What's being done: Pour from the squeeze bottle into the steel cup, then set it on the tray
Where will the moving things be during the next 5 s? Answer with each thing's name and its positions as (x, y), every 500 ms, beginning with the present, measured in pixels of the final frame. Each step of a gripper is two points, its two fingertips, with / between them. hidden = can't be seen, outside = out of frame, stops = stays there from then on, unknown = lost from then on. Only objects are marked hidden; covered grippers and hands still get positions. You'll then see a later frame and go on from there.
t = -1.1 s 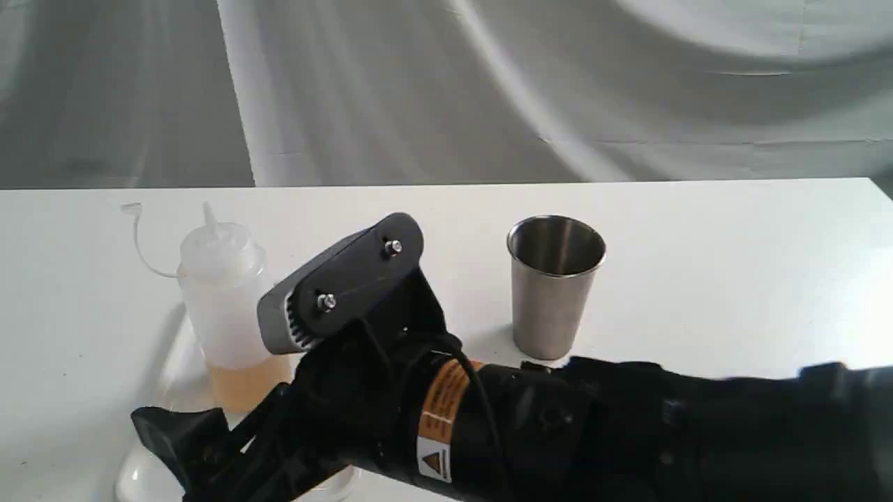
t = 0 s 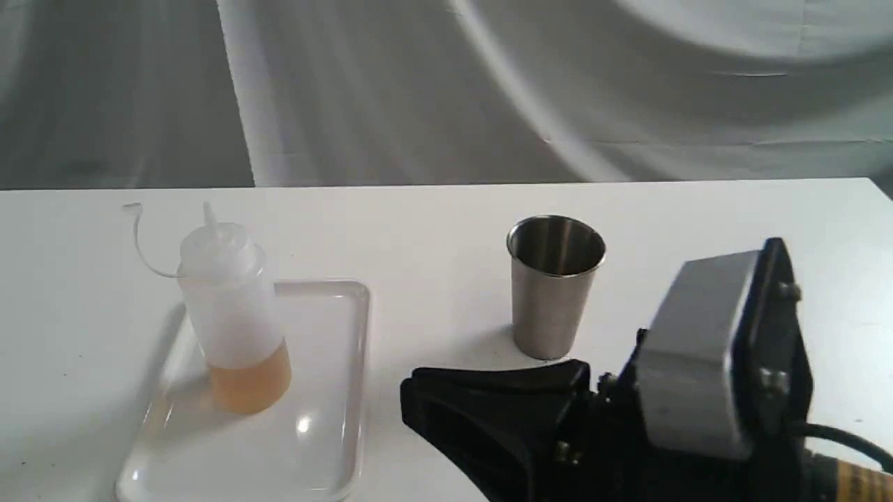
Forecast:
robot's right gripper: (405, 390)/(405, 390) (441, 428)/(441, 428) outside outside outside outside outside outside outside outside outside

